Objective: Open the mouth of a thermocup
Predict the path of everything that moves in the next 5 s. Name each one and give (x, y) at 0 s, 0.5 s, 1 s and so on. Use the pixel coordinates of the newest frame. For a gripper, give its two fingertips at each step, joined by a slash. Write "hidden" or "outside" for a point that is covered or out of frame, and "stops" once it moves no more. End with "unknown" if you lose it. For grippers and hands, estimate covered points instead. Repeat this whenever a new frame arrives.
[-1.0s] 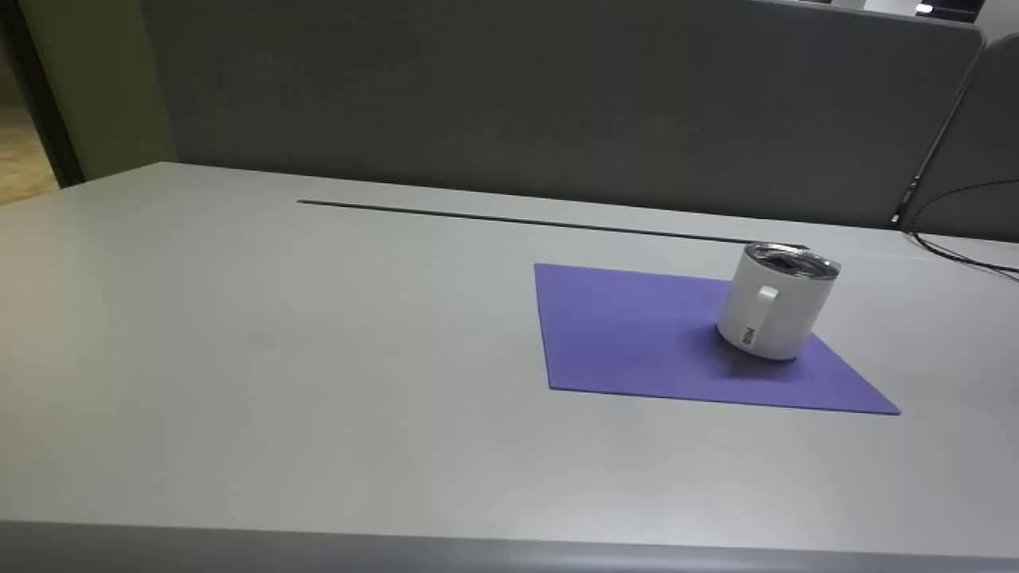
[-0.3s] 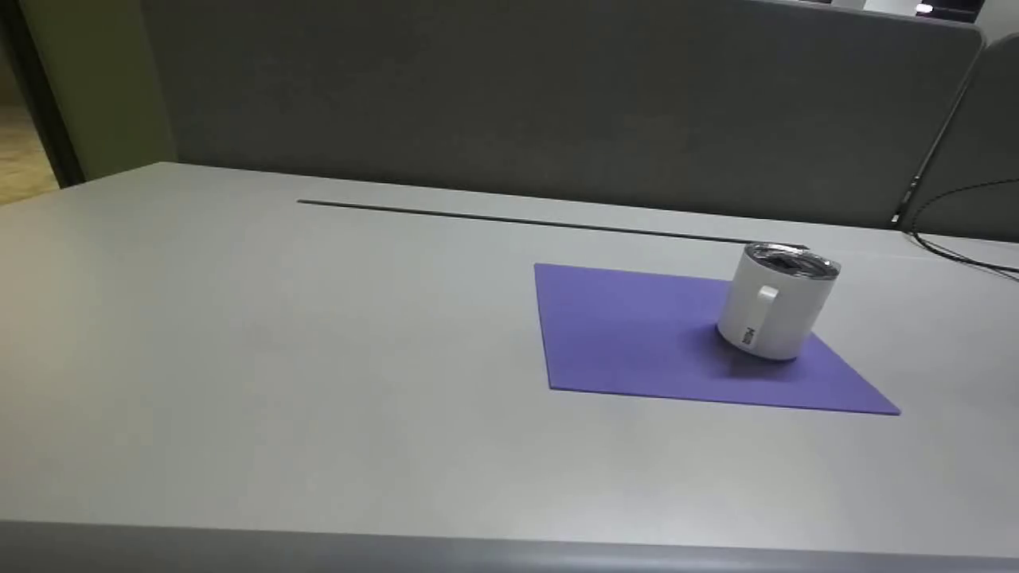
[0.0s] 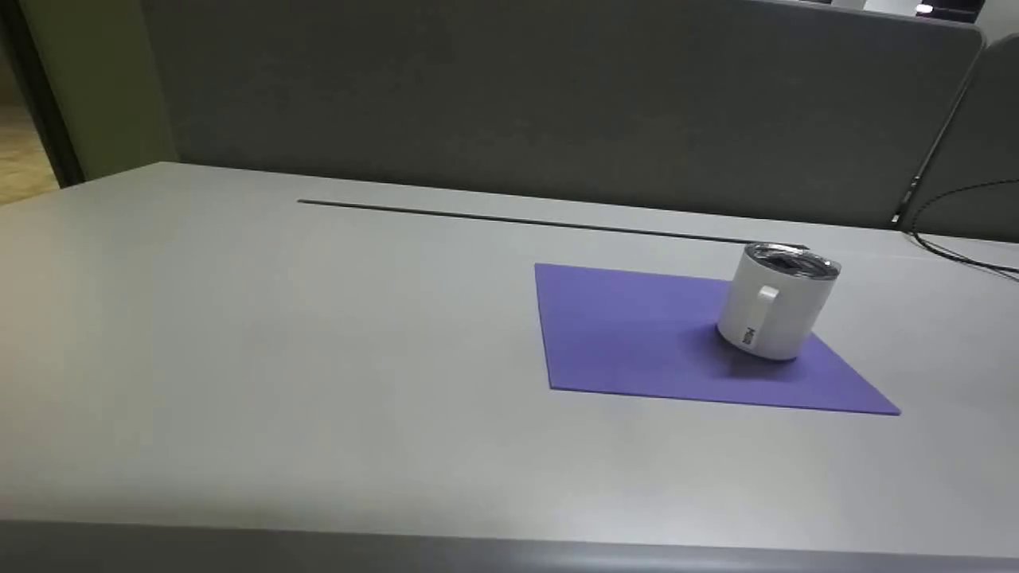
black two-finger gripper: outside (773, 7)/(889, 10) (838, 61)/(949, 46) (833, 86)/(926, 75) (833, 139)/(890, 134) (840, 186)/(872, 184) (833, 229)/(846, 229) (805, 248)/(817, 248) (800, 260)/(811, 260) (796, 261)/(807, 261) (792, 263)/(803, 263)

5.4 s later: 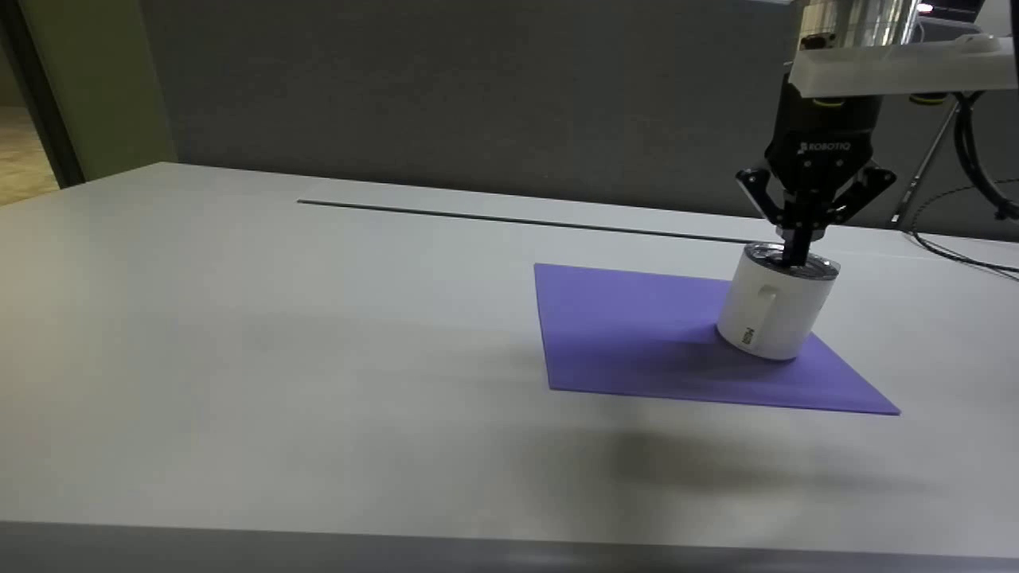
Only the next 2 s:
black two-finger gripper: (788, 264)/(799, 264) (785, 258)/(796, 260) (776, 207)/(814, 210) (767, 153)/(833, 158) (760, 131)/(858, 138)

